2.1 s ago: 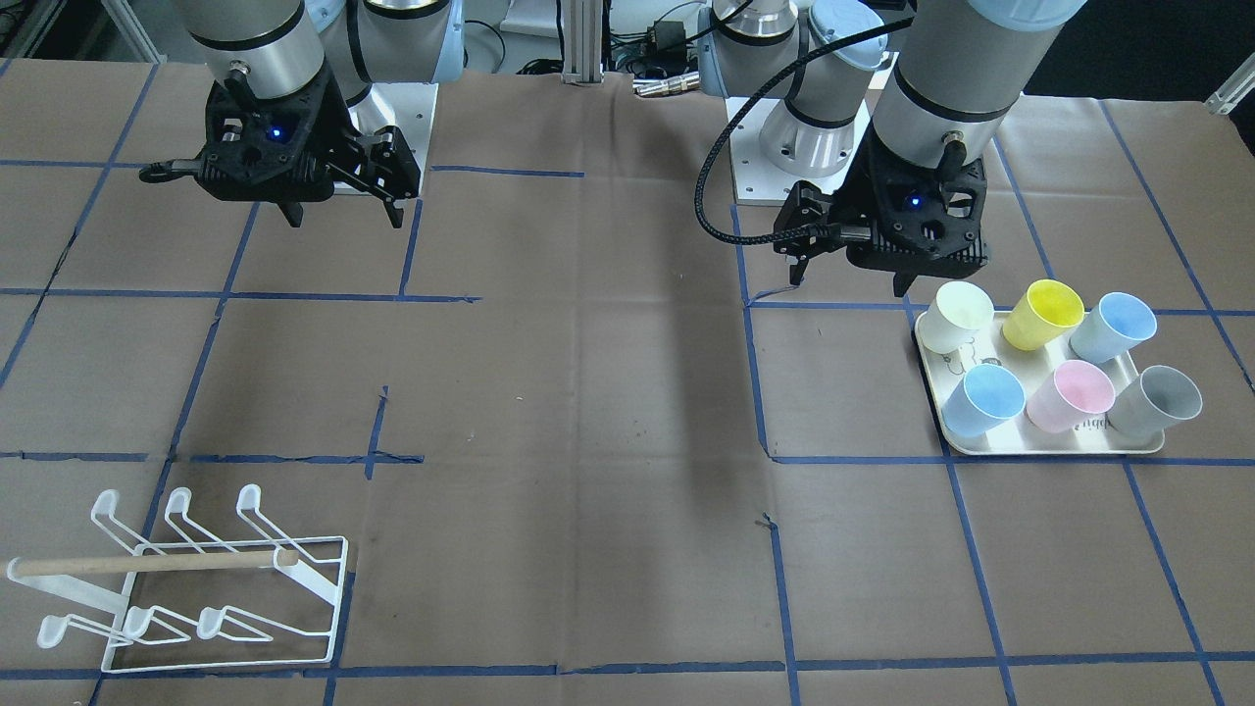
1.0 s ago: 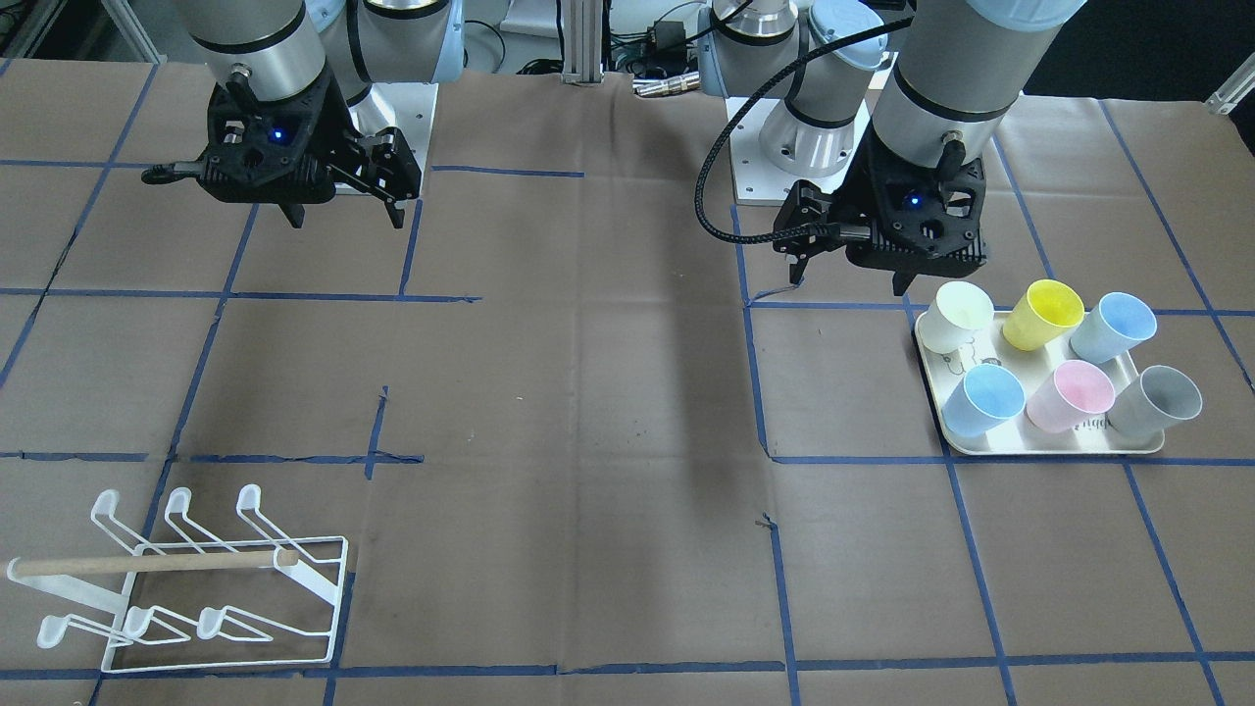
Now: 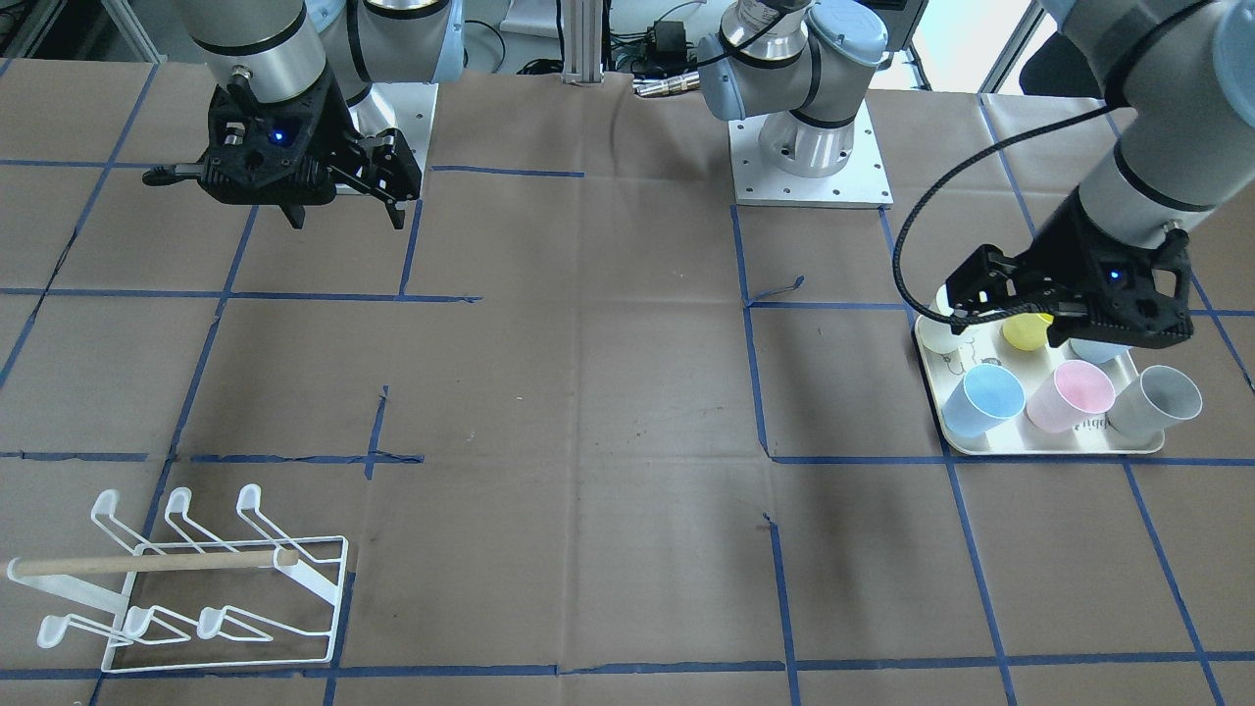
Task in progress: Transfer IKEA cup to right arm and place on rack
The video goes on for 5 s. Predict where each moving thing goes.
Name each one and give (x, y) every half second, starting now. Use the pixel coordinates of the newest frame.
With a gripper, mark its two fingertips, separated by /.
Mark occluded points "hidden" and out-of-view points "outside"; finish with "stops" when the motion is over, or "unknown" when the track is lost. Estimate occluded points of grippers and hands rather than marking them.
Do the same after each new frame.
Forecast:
light blue cup: (982, 400) (982, 400) (982, 400) (982, 400) (982, 400) (986, 403) (991, 407) (995, 411) (1042, 407) (1097, 402) (1047, 436)
robot's left gripper: (1046, 338)/(957, 326) (1085, 367)/(1002, 357) (1032, 388)/(957, 381) (998, 400)/(929, 395) (995, 397)/(928, 393) (1002, 395)/(937, 393) (983, 399)/(943, 397) (970, 400)/(968, 400) (1053, 368)/(1050, 367) (1105, 341)/(1102, 340) (1043, 426)/(1041, 425)
robot's right gripper: (398, 225)/(307, 224) (398, 225)/(308, 225) (399, 226)/(308, 225) (399, 226)/(309, 225) (399, 226)/(309, 226) (399, 226)/(309, 225) (399, 226)/(309, 226) (399, 226)/(309, 226) (399, 225)/(308, 225) (394, 242)/(301, 242) (438, 302)/(350, 310)

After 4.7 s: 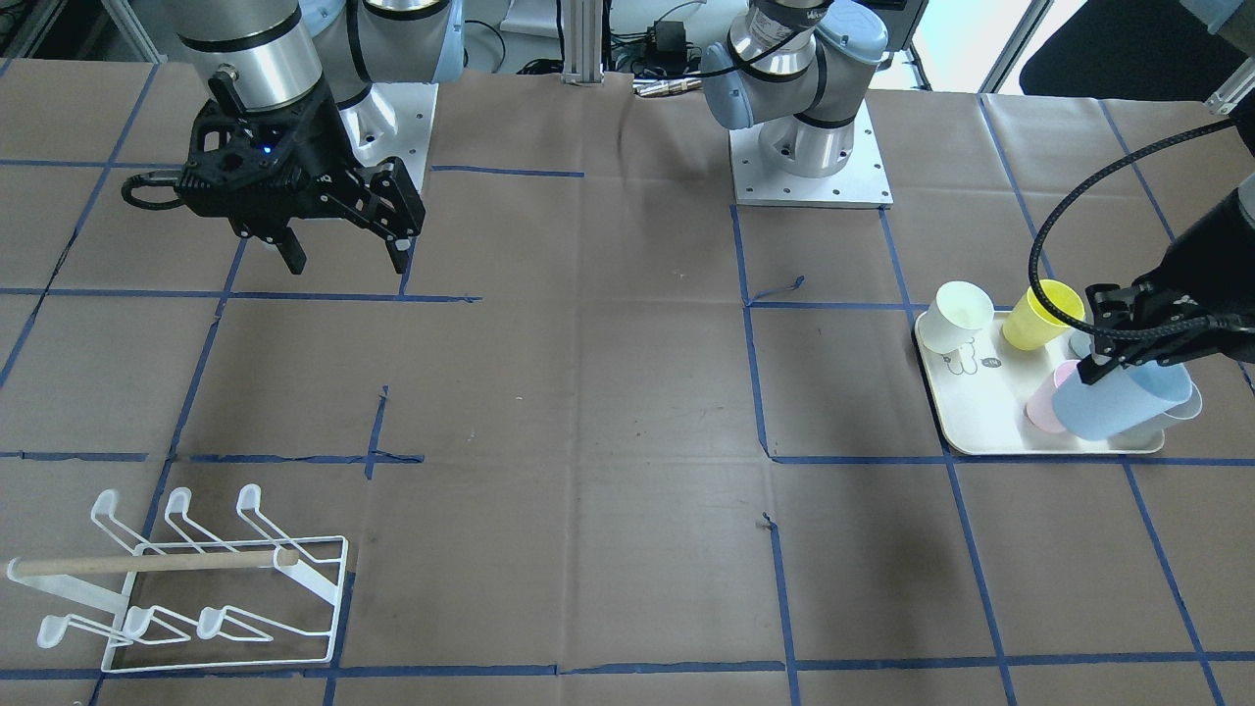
light blue cup: (1120, 400) (993, 463) (865, 493) (737, 440) (669, 413) (647, 405) (637, 402) stops
robot's left gripper: (1088, 374)/(1086, 373) (993, 454)/(990, 453) (827, 468)/(824, 467) (686, 397)/(684, 395) (657, 388)/(655, 386) (623, 369)/(621, 367) stops
robot's right gripper: (402, 268)/(309, 269) (472, 316)/(390, 327) (527, 348)/(467, 360) (544, 335)/(512, 357) (537, 335)/(534, 357) (540, 337)/(538, 358) (531, 370)/(531, 385) (574, 395)/(572, 404) (589, 408)/(587, 414) (621, 421)/(615, 423) (628, 419)/(622, 421)

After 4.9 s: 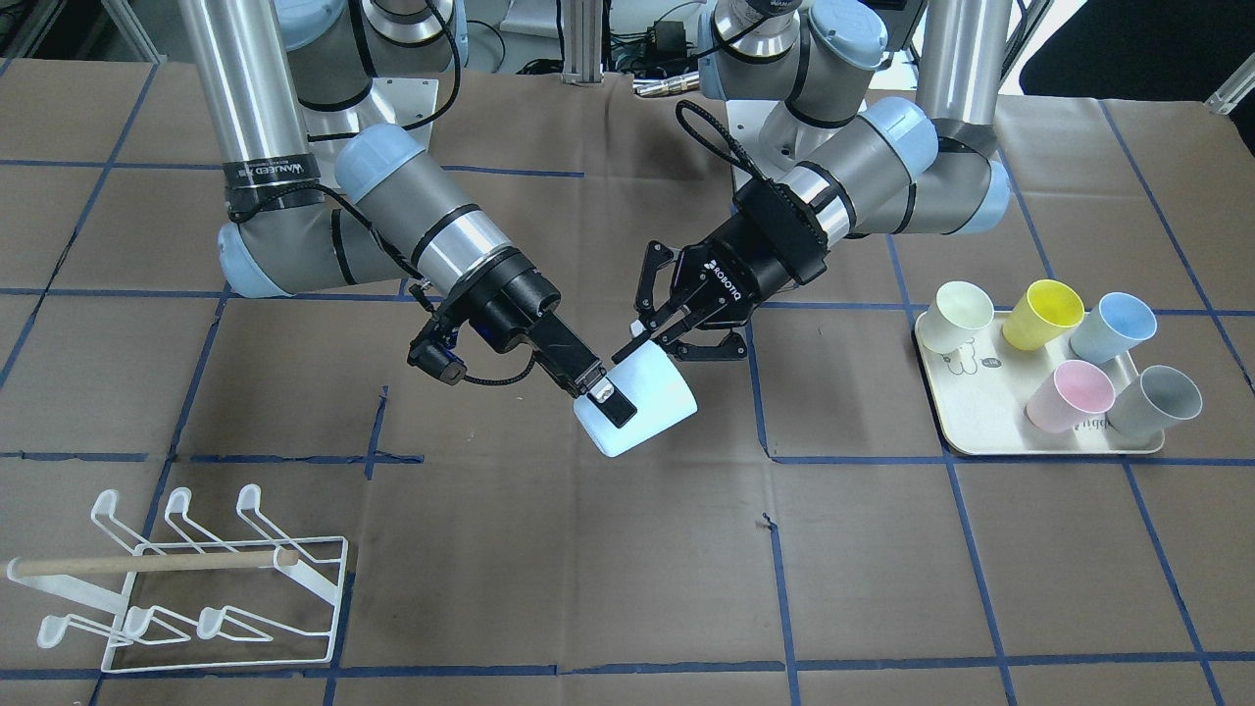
light blue cup: (637, 402) (636, 401) (636, 399) (637, 397) (638, 394) (620, 402) (576, 426) (532, 450) (434, 501) (327, 556) (239, 602)
robot's left gripper: (616, 366)/(614, 364) (616, 364)/(614, 362) (615, 363)/(614, 361) (615, 362)/(613, 360) (616, 362)/(613, 359) (624, 374)/(607, 353) (666, 382)/(603, 307) (750, 369)/(680, 300) (839, 377)/(765, 317) (865, 365)/(784, 329) (860, 293)/(774, 284)
robot's right gripper: (628, 420)/(621, 422) (630, 417)/(624, 419) (631, 420)/(626, 421) (632, 422)/(628, 423) (635, 425)/(631, 425) (637, 422)/(633, 423) (624, 430)/(622, 430) (540, 476)/(540, 482) (438, 530)/(399, 553) (340, 573)/(261, 596) (274, 618)/(180, 639)

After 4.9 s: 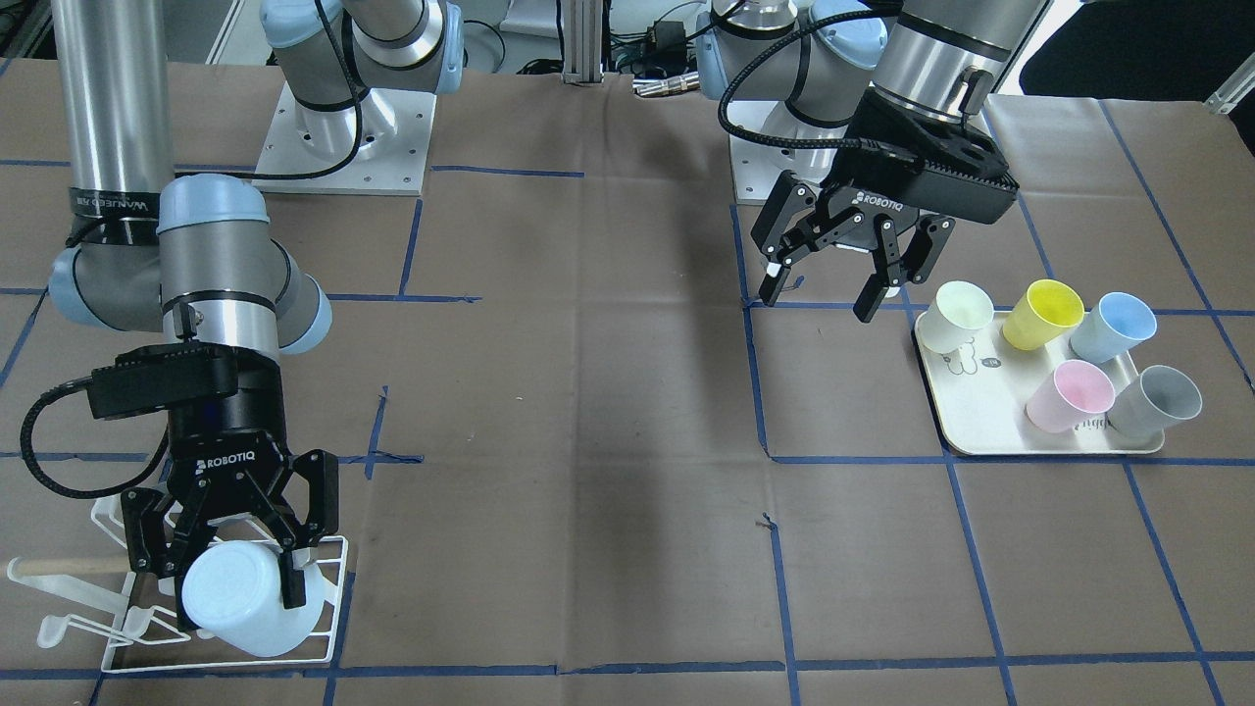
light blue cup: (251, 596) (210, 618) (182, 633) (187, 630) (193, 627) (206, 630) (224, 636) stops
robot's left gripper: (856, 320)/(770, 305) (882, 247)/(796, 246) (905, 238)/(816, 239) (910, 240)/(823, 236) (959, 243)/(880, 237) (999, 253)/(929, 244) (1009, 257)/(940, 252) (995, 276)/(931, 273) (964, 303)/(904, 301) (956, 316)/(897, 314) (943, 318)/(908, 317)
robot's right gripper: (289, 606)/(196, 628) (217, 642)/(126, 659) (211, 653)/(126, 669) (226, 648)/(145, 664) (223, 645)/(144, 660) (228, 642)/(148, 658) (238, 631)/(135, 652) (235, 620)/(126, 645) (332, 536)/(231, 591) (431, 474)/(359, 538) (483, 454)/(454, 499)

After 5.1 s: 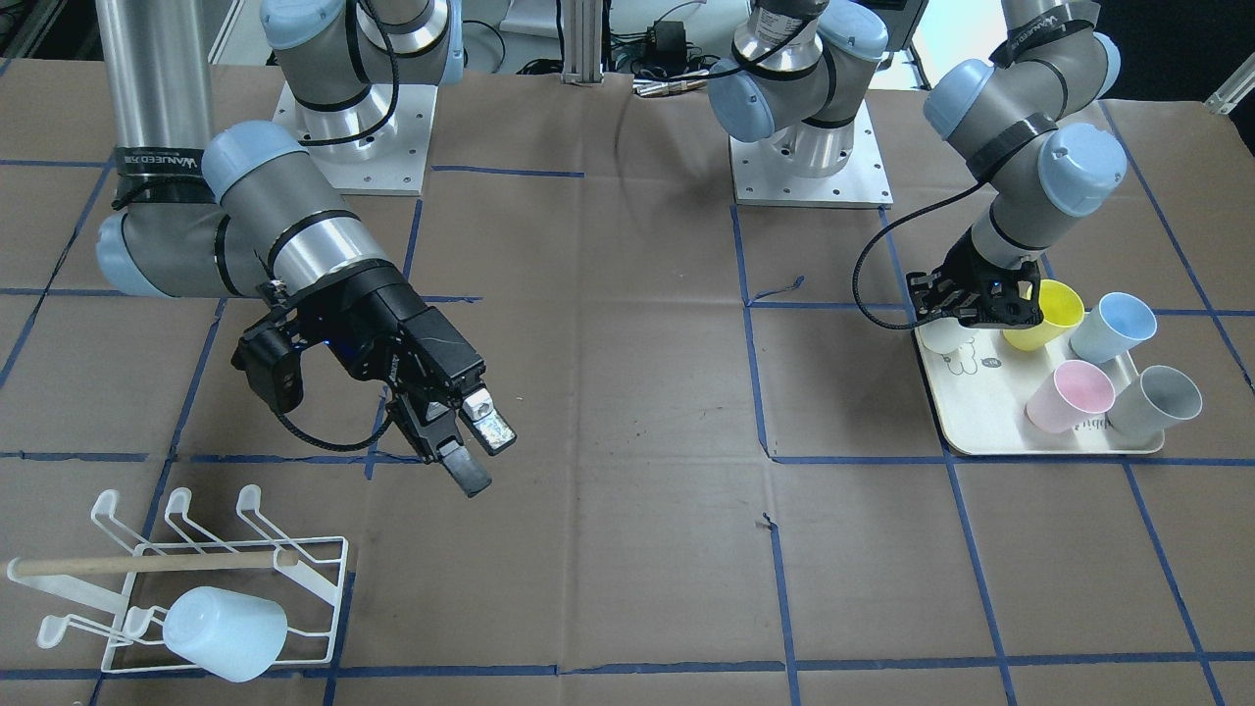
white cup: (955, 316) (1000, 310) (1038, 333) (1069, 377) (1035, 420) (953, 461) (876, 489) (813, 486) (750, 482) (712, 478) (707, 474)
robot's left gripper: (936, 318)/(914, 318) (956, 313)/(953, 313) (1044, 280)/(1041, 280) (1065, 320)/(1062, 320) (1042, 425)/(1039, 424) (964, 474)/(961, 472) (821, 452)/(818, 449) (705, 446)/(703, 444) (691, 447)/(689, 445) stops
robot's right gripper: (504, 448)/(483, 488) (564, 426)/(549, 460) (593, 417)/(577, 448) (603, 424)/(587, 449) (565, 416)/(559, 442) (553, 410)/(555, 432) (553, 414)/(555, 434) (552, 418)/(554, 438) (543, 427)/(546, 445) (531, 440)/(535, 456) (540, 435)/(543, 452)

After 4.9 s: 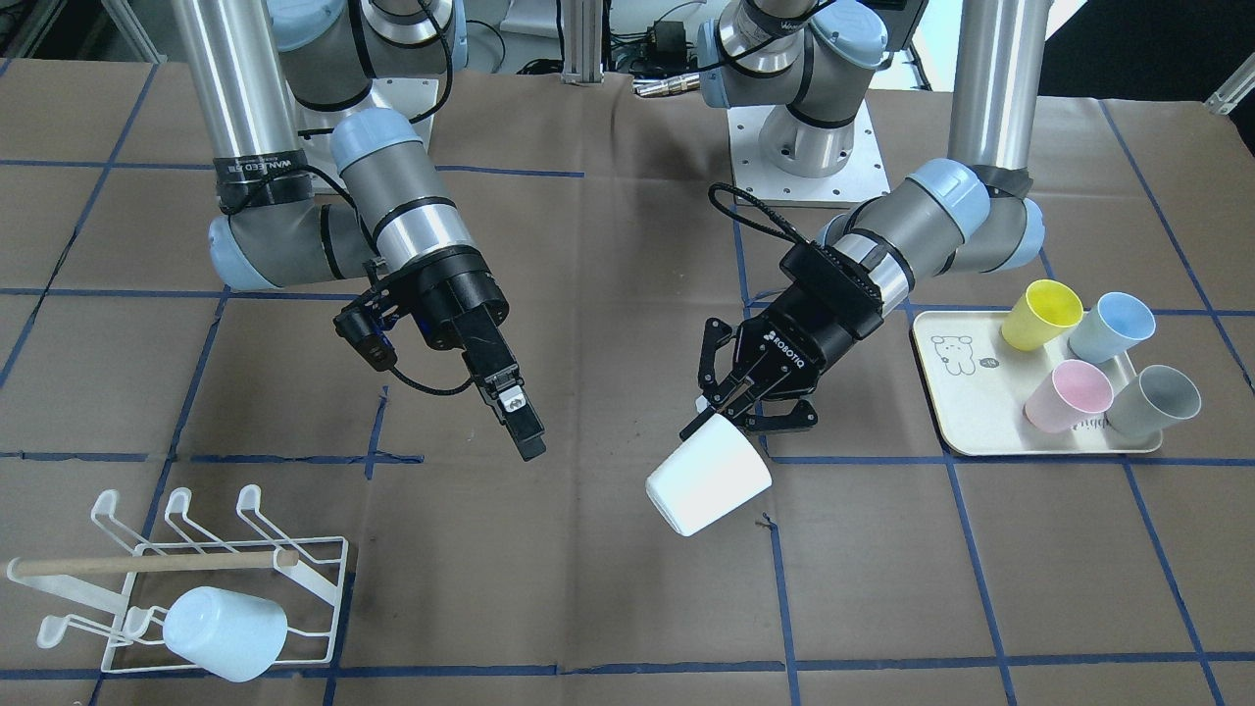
white cup: (708, 475) (704, 473) (701, 471) (692, 467) (680, 461) (668, 456) stops
robot's left gripper: (686, 444)/(683, 441) (684, 443)/(681, 440) (681, 441)/(678, 438) (654, 428)/(651, 425) stops
robot's right gripper: (532, 439)/(537, 455) (593, 412)/(587, 430) (635, 418)/(625, 433) (646, 440)/(642, 451) (644, 459)/(641, 467) (641, 470)/(639, 477) (647, 481)/(644, 487) (655, 481)/(652, 486) (664, 487)/(660, 491) (674, 485)/(670, 489) (682, 488)/(677, 490)

